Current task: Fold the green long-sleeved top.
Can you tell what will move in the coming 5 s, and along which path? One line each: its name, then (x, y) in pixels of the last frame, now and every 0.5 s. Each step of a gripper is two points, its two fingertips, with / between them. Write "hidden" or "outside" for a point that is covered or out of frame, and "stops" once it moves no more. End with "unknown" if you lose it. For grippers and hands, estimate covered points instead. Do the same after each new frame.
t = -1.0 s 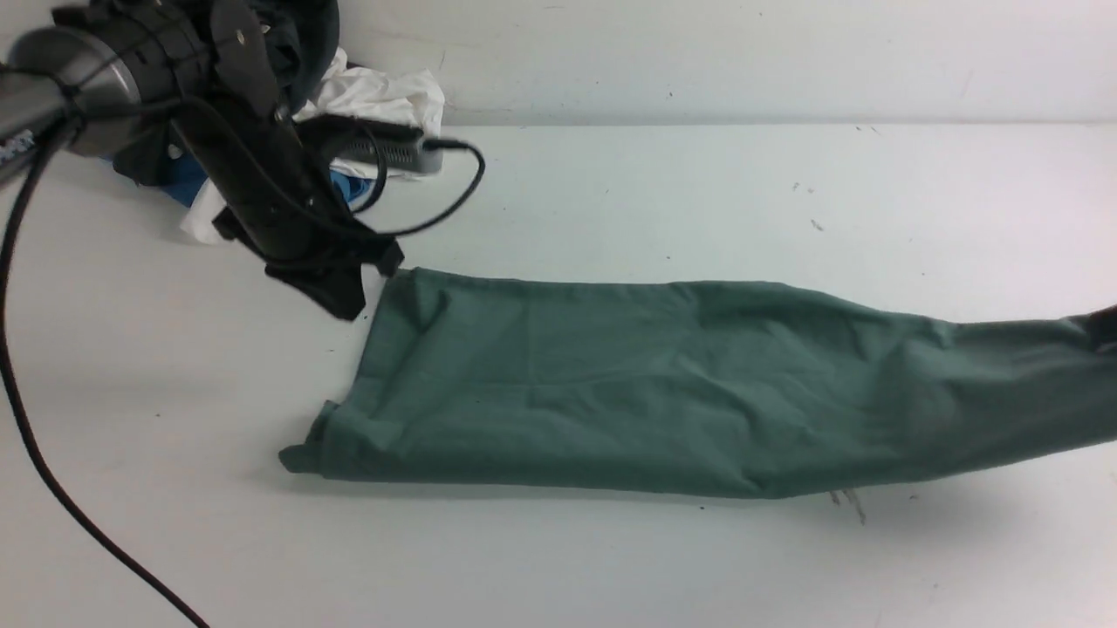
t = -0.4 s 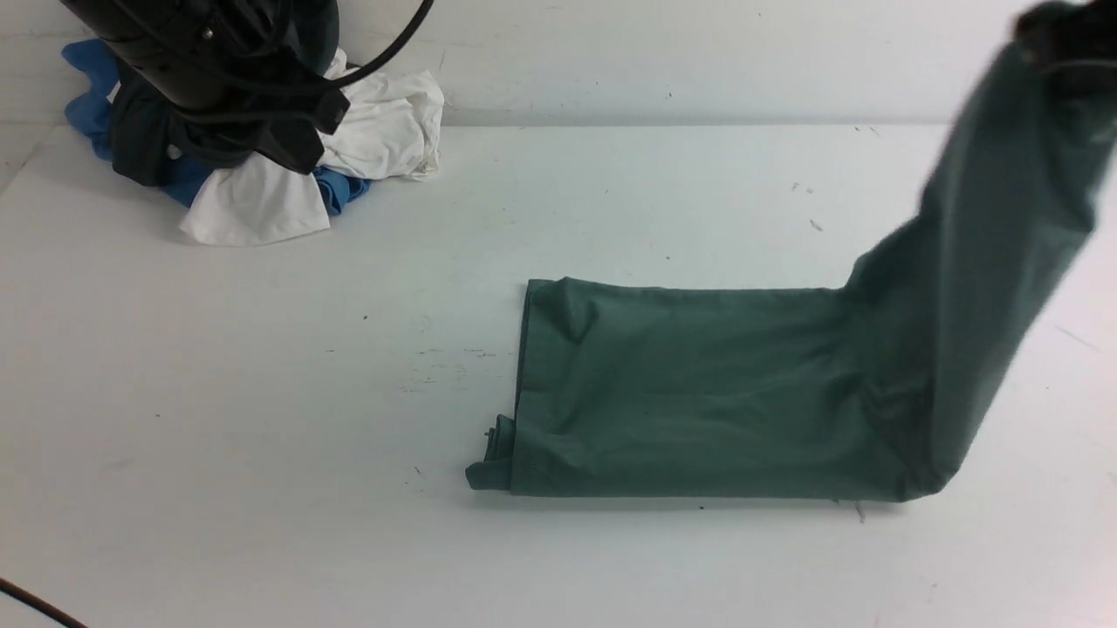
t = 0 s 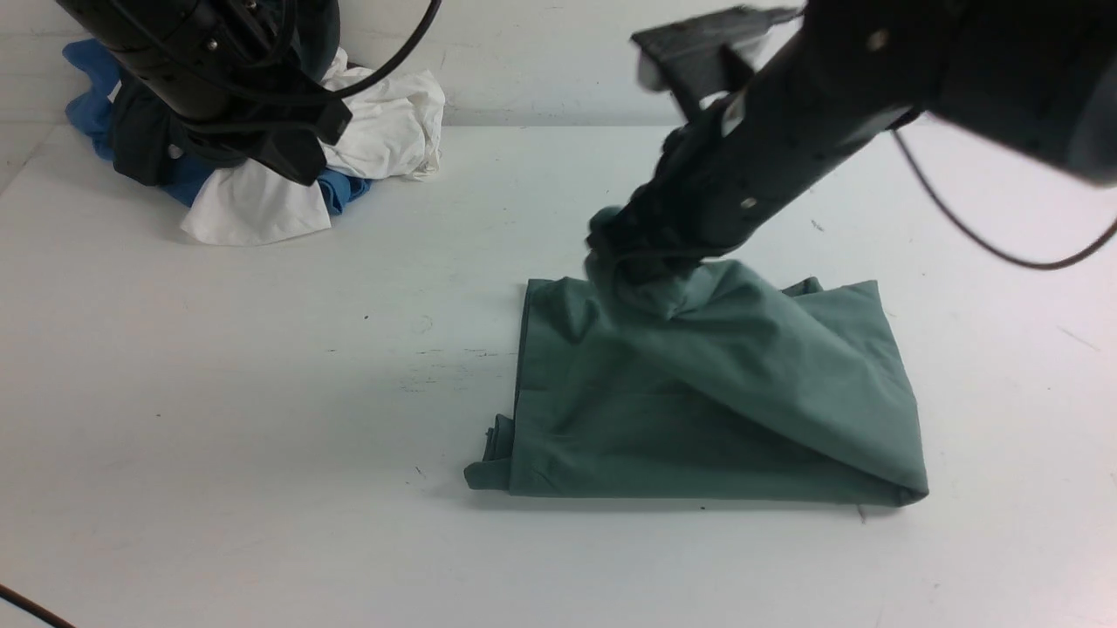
green long-sleeved top: (707, 387) (688, 393) (682, 394) (681, 395) (675, 385) stops
robot's left gripper: (316, 169)/(316, 169) (322, 171)/(322, 171) (547, 271)/(547, 271) (541, 447)/(542, 447) (515, 391)/(515, 391) (285, 98)/(285, 98) (31, 445)/(31, 445) outside stops
robot's right gripper: (632, 261)/(640, 257) (526, 296)/(569, 279) (863, 166)/(900, 151) (808, 449)/(808, 449) (777, 372)/(777, 372) (908, 63)/(908, 63) outside outside outside outside outside

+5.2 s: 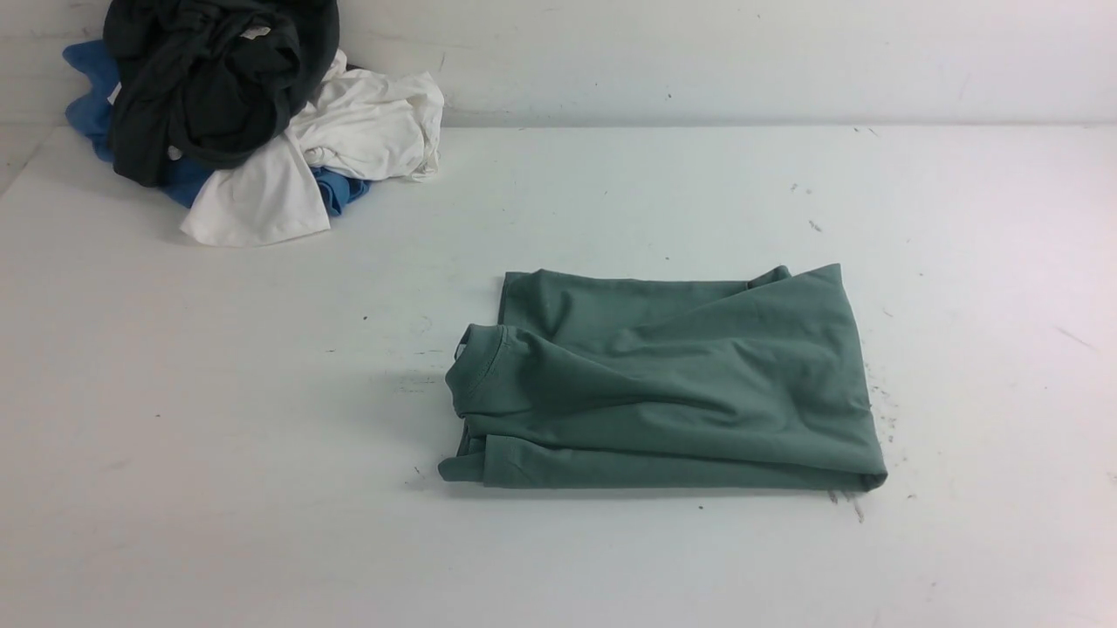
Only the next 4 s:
robot's left gripper: outside outside outside (17, 526)/(17, 526) (9, 614)/(9, 614) (12, 623)/(12, 623) stops

